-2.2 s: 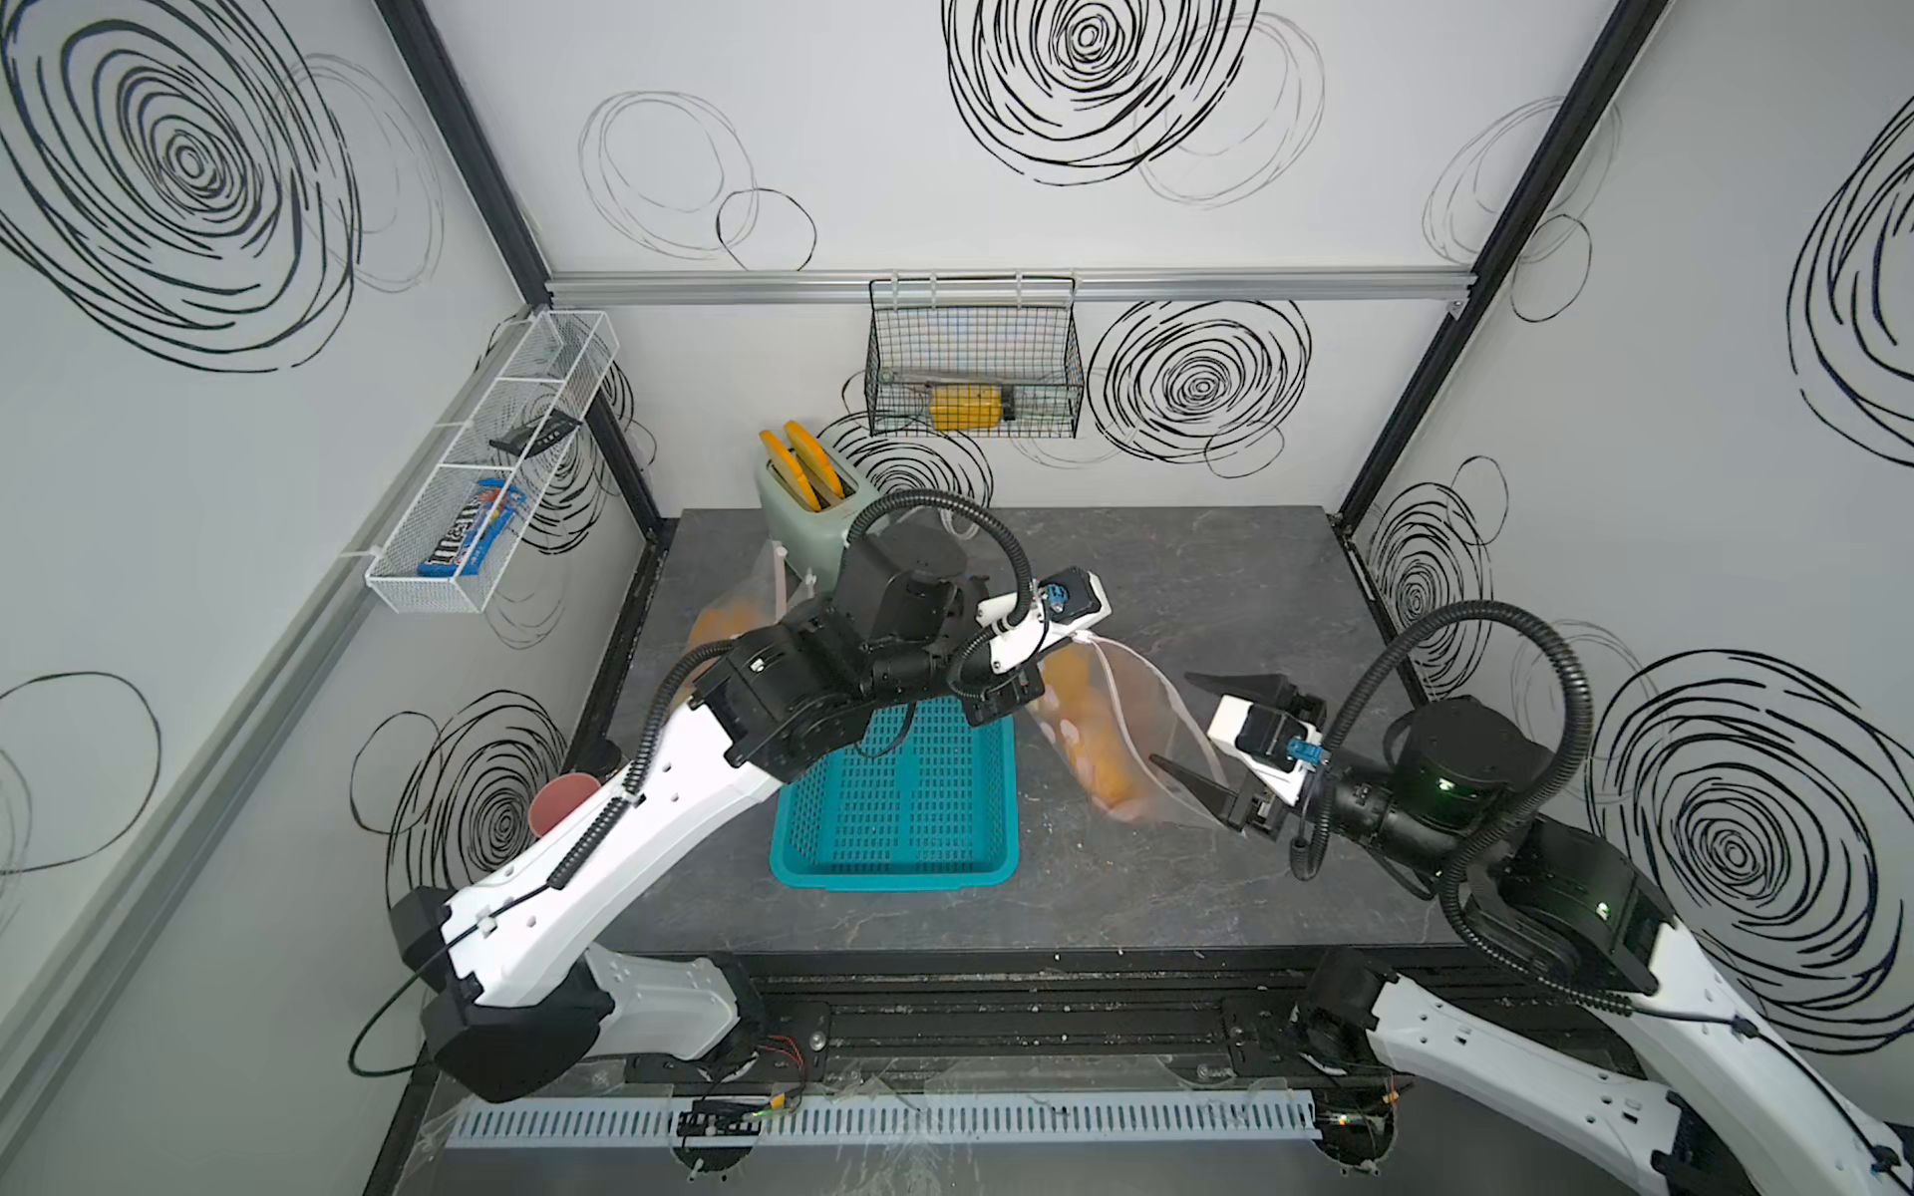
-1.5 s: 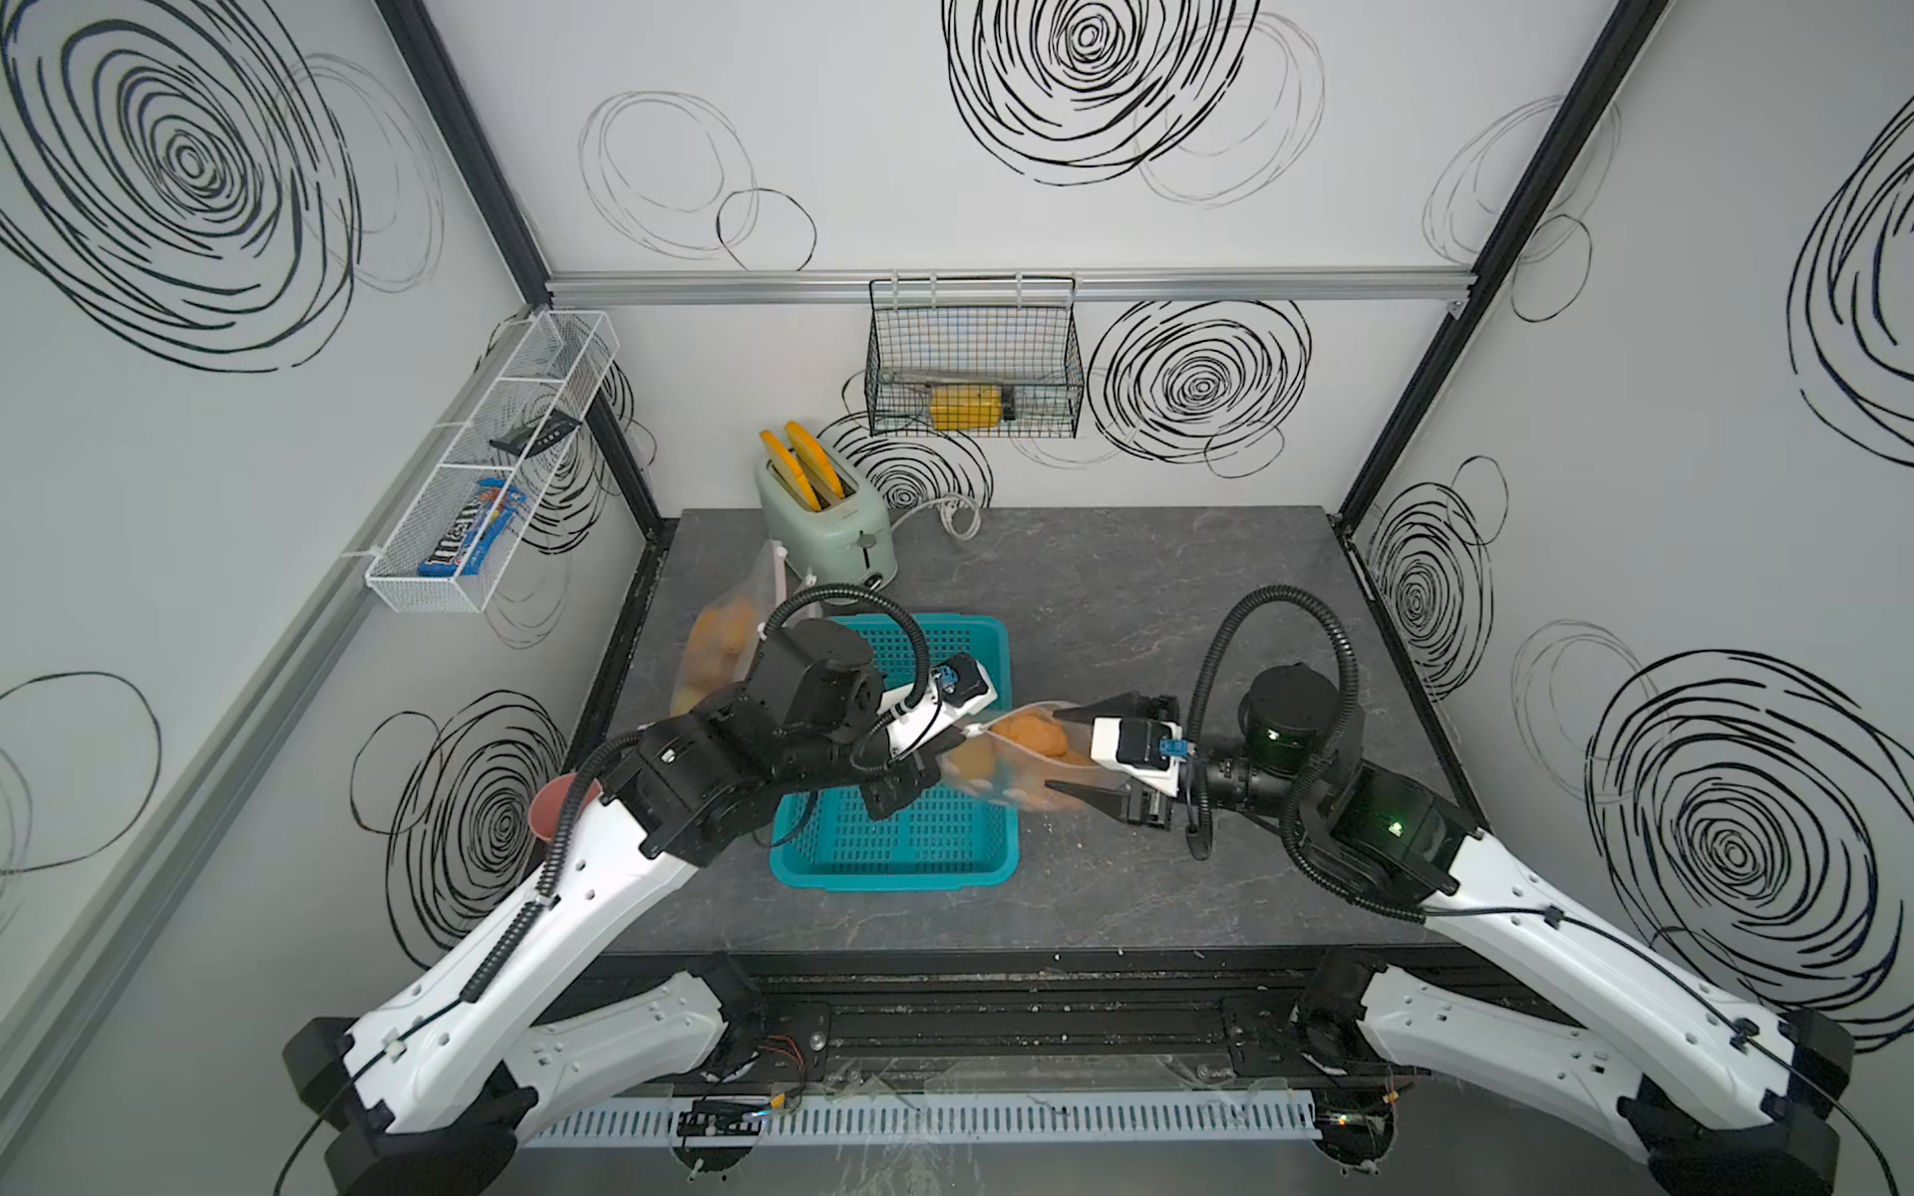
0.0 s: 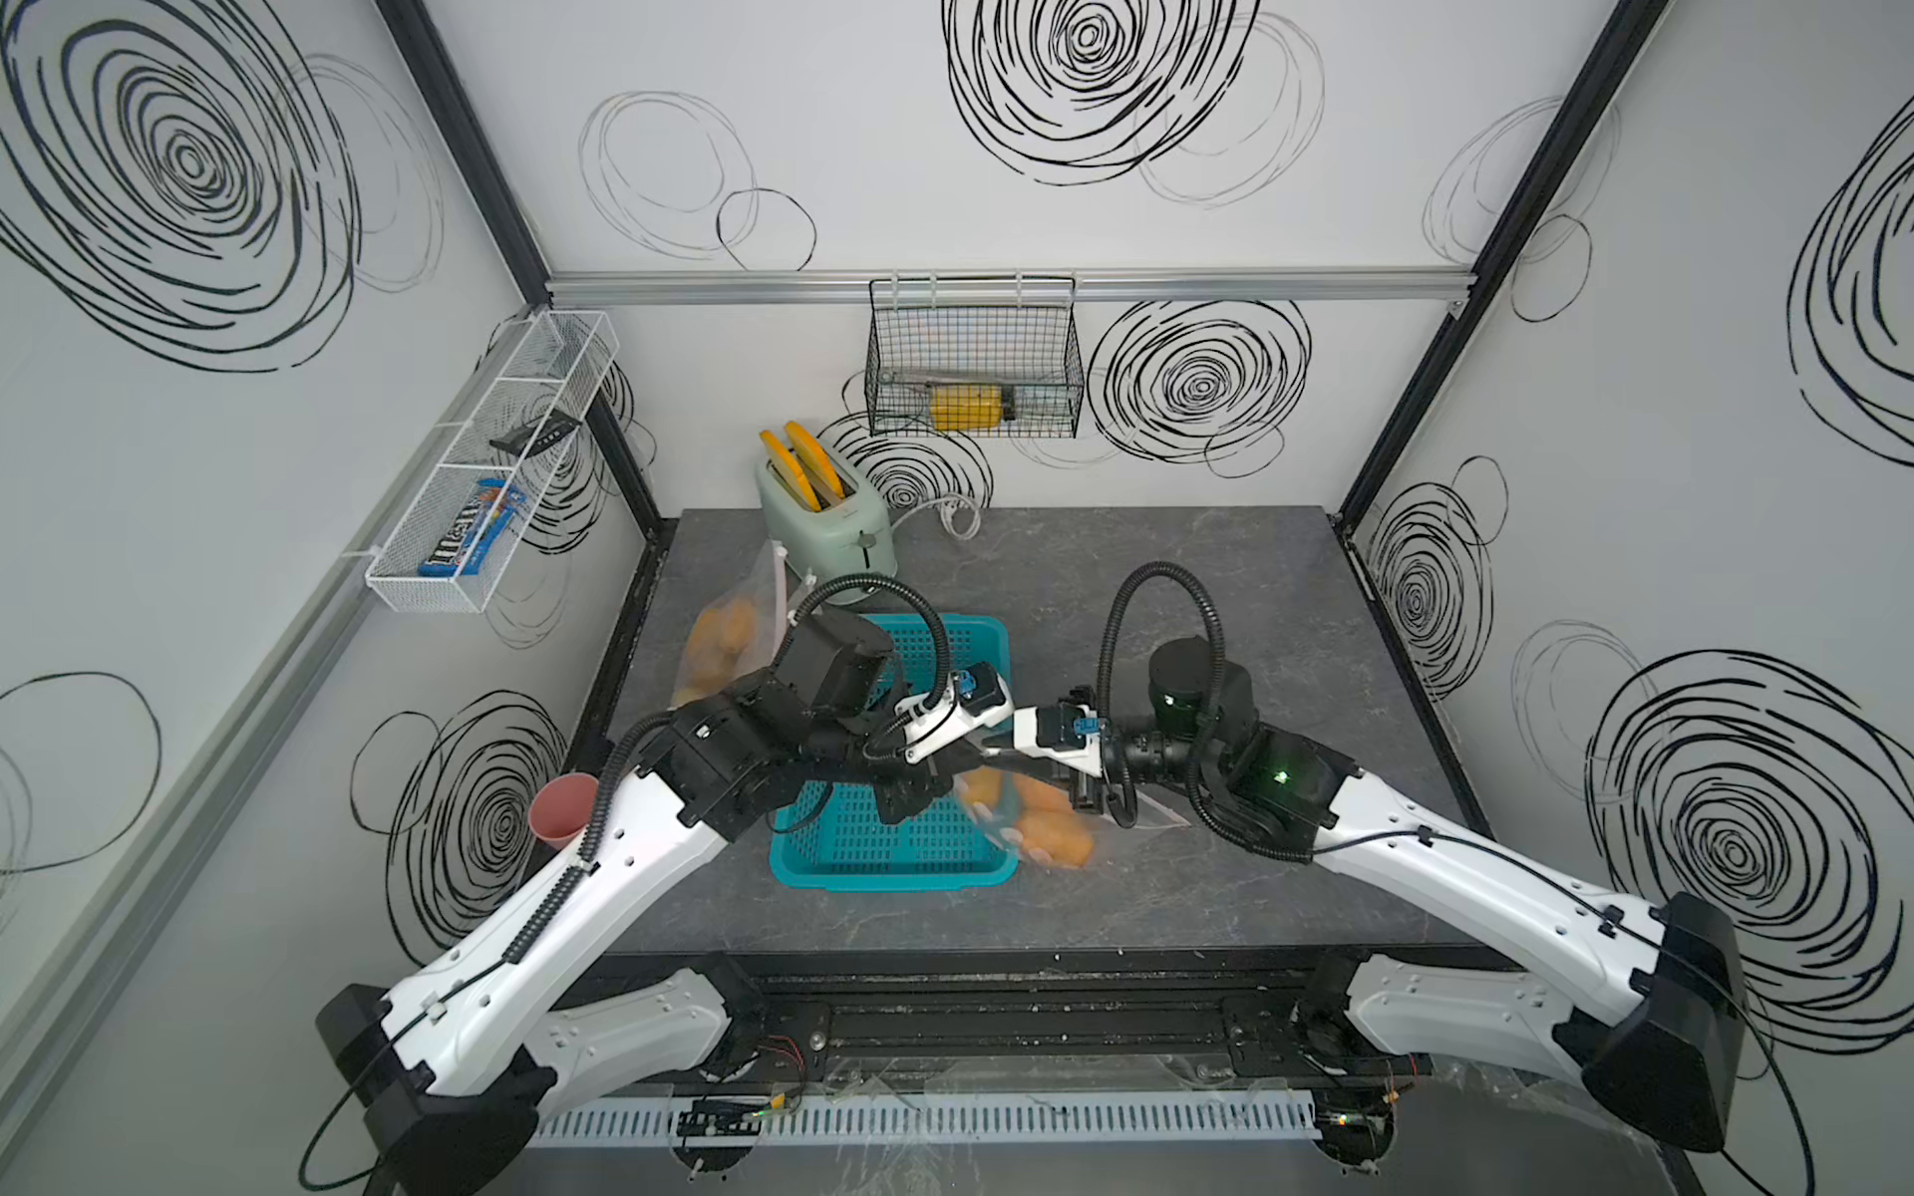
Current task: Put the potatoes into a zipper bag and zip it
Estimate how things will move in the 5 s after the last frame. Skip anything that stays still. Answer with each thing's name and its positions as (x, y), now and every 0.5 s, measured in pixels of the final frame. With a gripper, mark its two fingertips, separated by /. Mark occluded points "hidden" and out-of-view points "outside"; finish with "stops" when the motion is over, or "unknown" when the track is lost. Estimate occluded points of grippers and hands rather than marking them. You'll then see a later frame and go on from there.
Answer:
clear zipper bag of potatoes: (1038, 807) (1038, 808) (1041, 810) (1027, 795) (1013, 780) (999, 765) (1002, 761) (990, 740) (921, 650) (784, 533) (722, 531)
robot's left gripper: (980, 760)/(981, 762) (975, 747)/(976, 749) (968, 725)/(969, 728) (949, 703)/(950, 705) (934, 688)/(936, 690) (913, 664)/(914, 666) (907, 663)/(909, 665) (900, 657)/(902, 659) (862, 555)/(864, 556) (690, 429)/(692, 429) (636, 523)/(639, 523)
robot's right gripper: (983, 762)/(983, 747) (986, 753)/(987, 744) (1017, 754)/(1018, 745) (1047, 771)/(1048, 761) (1070, 778)/(1072, 769) (1105, 786)/(1107, 777) (1122, 791)/(1124, 783) (1124, 803)/(1131, 772) (1121, 811)/(1141, 741) (1102, 831)/(1119, 763) (1094, 845)/(1107, 777)

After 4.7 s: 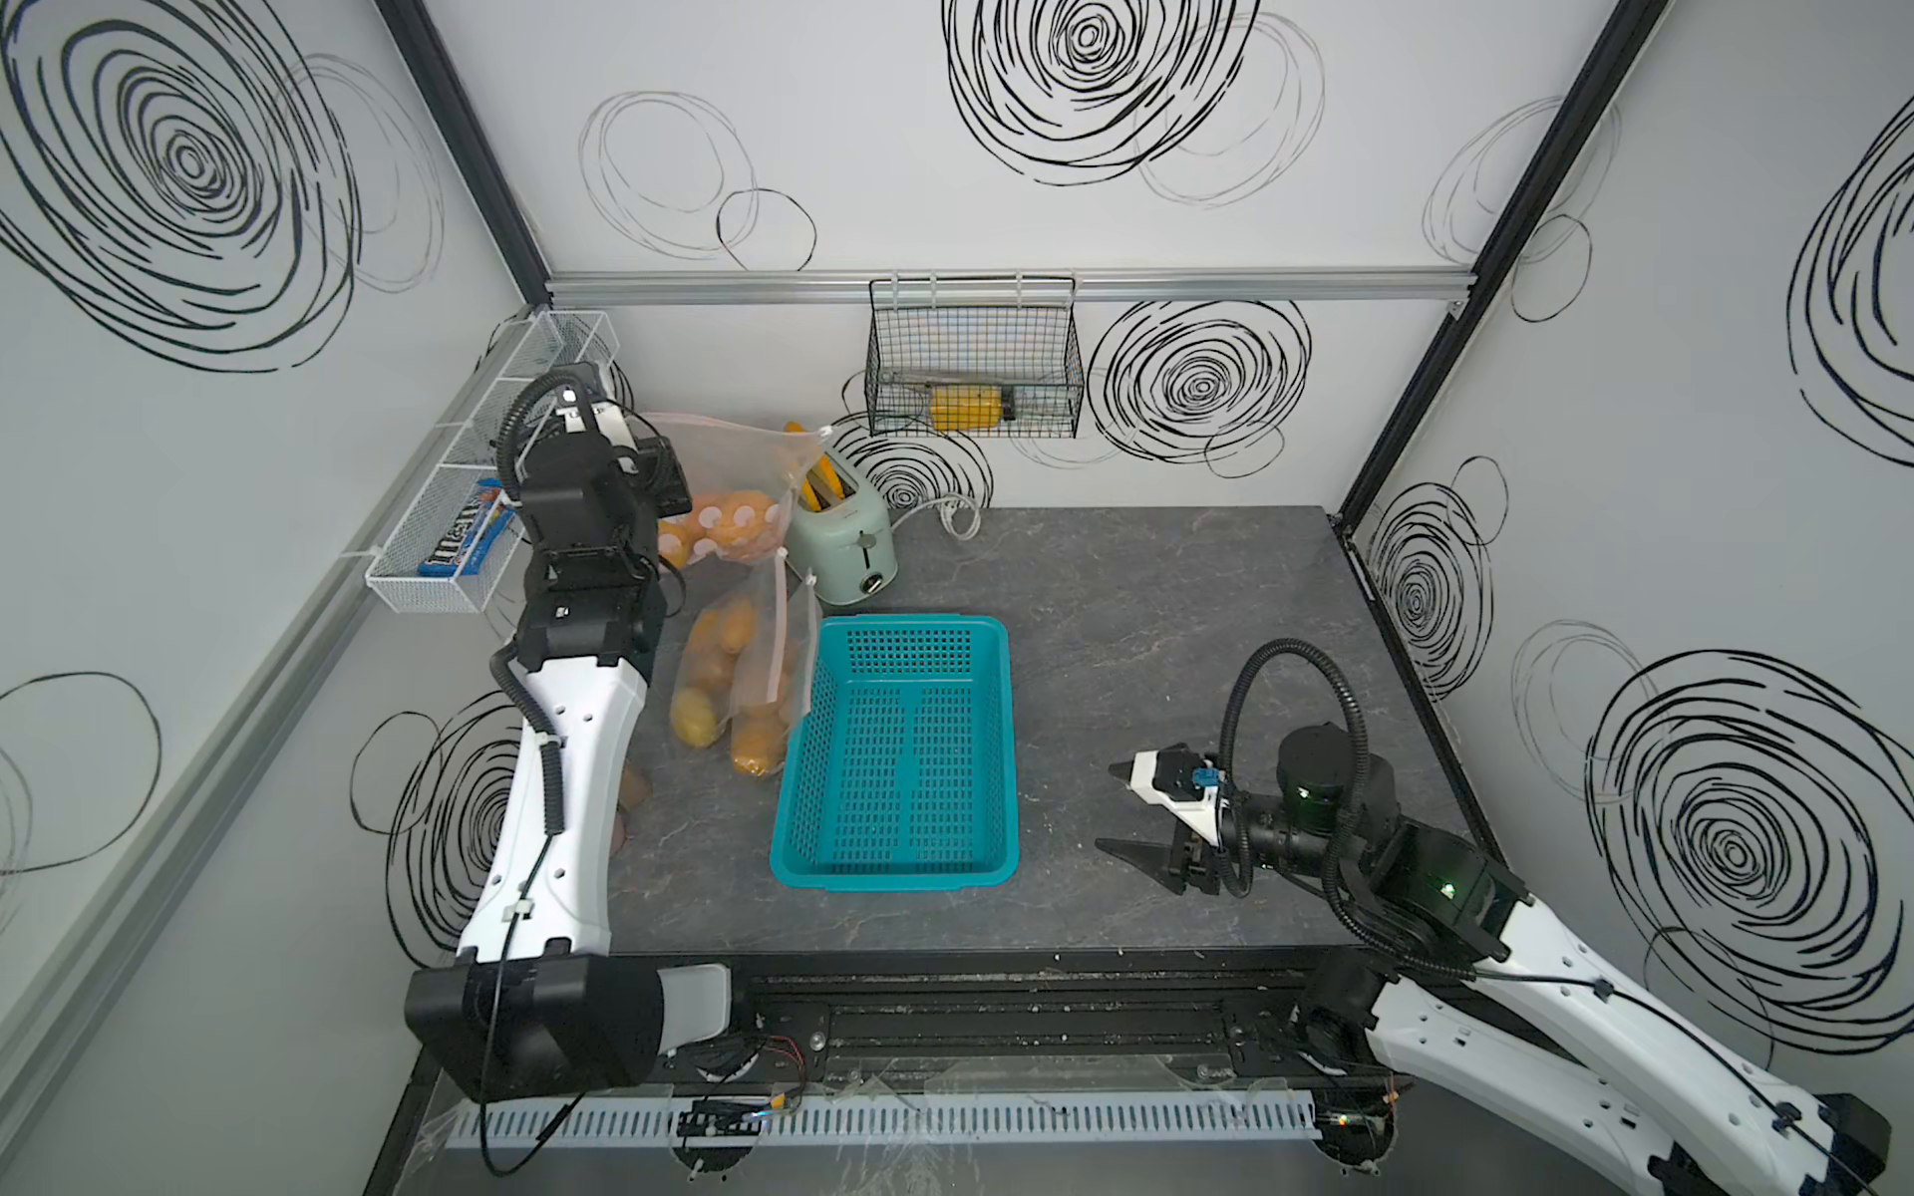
clear zipper bag of potatoes: (727, 496) (719, 554) (718, 601) stops
robot's left gripper: (629, 431)/(632, 431) (663, 577)/(665, 577) (742, 618)/(744, 618) (787, 616)/(808, 626) (799, 572)/(871, 613) (738, 670)/(821, 669) (725, 727)/(807, 720) (690, 721)/(771, 706) (682, 711)/(759, 696) (706, 688)/(784, 682) (730, 684)/(806, 685)
robot's right gripper: (1096, 841)/(1110, 772) (1094, 847)/(1105, 780) (1104, 856)/(1114, 788) (1103, 864)/(1112, 797) (1090, 841)/(1106, 775) (1133, 717)/(1197, 681) (1236, 698)/(1311, 703) (1257, 710)/(1329, 726) (1272, 689)/(1340, 706) (1256, 672)/(1321, 685) (1247, 675)/(1313, 685)

